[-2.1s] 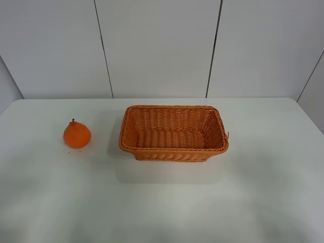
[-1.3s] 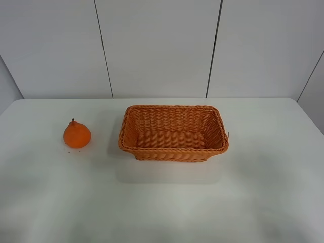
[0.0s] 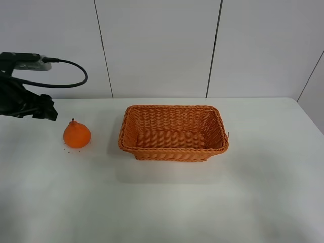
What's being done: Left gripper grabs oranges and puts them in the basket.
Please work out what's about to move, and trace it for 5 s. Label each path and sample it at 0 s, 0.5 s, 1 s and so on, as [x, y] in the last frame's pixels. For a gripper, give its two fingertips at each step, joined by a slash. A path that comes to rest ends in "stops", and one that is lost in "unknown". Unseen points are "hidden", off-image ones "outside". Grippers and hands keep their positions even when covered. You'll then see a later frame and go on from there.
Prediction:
orange with stem: [77, 135] [77, 135] [77, 135] [77, 136] [72, 133] [111, 129] [150, 124] [177, 125] [183, 130] [181, 133] [179, 133]
black left gripper: [22, 117]/[55, 120] [45, 128]/[73, 131] [63, 134]/[87, 136] [77, 135]/[88, 127] [73, 133]/[83, 121] [112, 128]/[122, 117] [150, 123]/[162, 114] [177, 123]/[189, 116] [184, 129]/[196, 123] [181, 132]/[194, 128] [174, 128]/[190, 131]

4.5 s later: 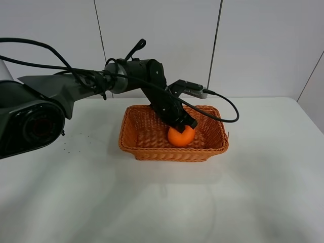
black left gripper: [181, 132]/[194, 128] [175, 128]/[191, 131] [168, 124]/[187, 134] [153, 98]/[175, 109] [129, 75]/[154, 86] [64, 71]/[90, 77] [30, 69]/[60, 73] [16, 59]/[46, 62] [0, 55]/[26, 58] outside outside

